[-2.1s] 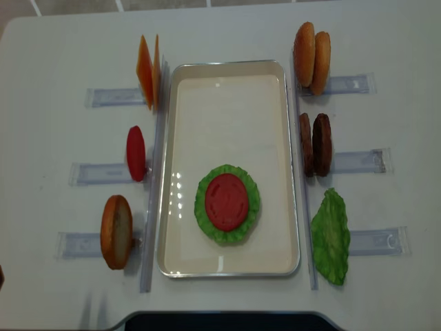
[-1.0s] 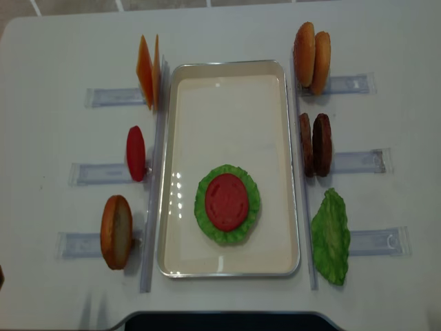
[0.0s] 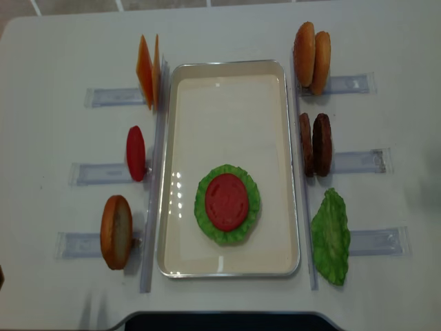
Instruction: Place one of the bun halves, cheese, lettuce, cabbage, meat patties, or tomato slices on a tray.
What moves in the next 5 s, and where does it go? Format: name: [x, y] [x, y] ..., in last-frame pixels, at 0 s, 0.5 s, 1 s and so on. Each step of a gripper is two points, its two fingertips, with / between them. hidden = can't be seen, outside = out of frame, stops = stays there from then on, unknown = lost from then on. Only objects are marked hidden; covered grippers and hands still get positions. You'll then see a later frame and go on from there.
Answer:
black gripper: outside [440, 92]/[440, 96] [430, 78]/[440, 82] [391, 63]/[424, 67] [330, 94]/[369, 97] [303, 116]/[342, 118] [289, 137]/[326, 136] [283, 140]/[320, 139] [279, 140]/[317, 139] stops

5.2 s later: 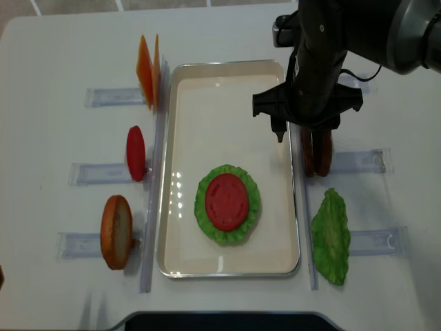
brown meat patty: [306, 145] [307, 145] [310, 146] [311, 147] [313, 142] [302, 136] [259, 141] [218, 170] [215, 177] [217, 183] [219, 192]
black gripper: [280, 142]/[316, 141] [288, 150]/[316, 146] [305, 146]/[314, 145] [307, 147]/[316, 145] [308, 140]/[318, 138] [298, 133]/[307, 131] [255, 136]/[263, 137] [215, 164]/[221, 166] [215, 173]/[219, 173] [218, 181]/[221, 179] [220, 189]/[222, 187]

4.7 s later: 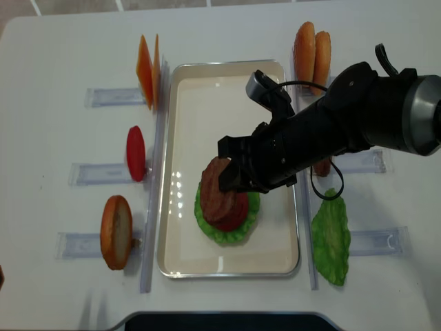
brown meat patty: [218, 190] [220, 193] [220, 193] [222, 194] [224, 197] [222, 193] [223, 194] [225, 196] stops
black gripper: [219, 187]/[222, 185] [220, 190]/[223, 188] [221, 191]/[222, 188] [227, 194]/[220, 188] [237, 200]/[219, 192] [238, 191]/[220, 183] [252, 171]/[232, 166] [268, 149]/[245, 148] [306, 126]/[280, 127] [366, 104]/[337, 105] [424, 101]/[396, 98]

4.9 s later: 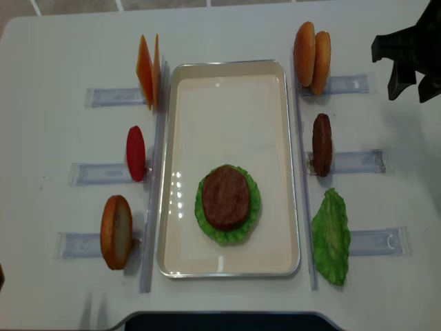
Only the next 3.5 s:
black gripper: [421, 102]/[391, 99] [440, 98]/[424, 95] [440, 112]/[435, 109] outside outside outside outside outside

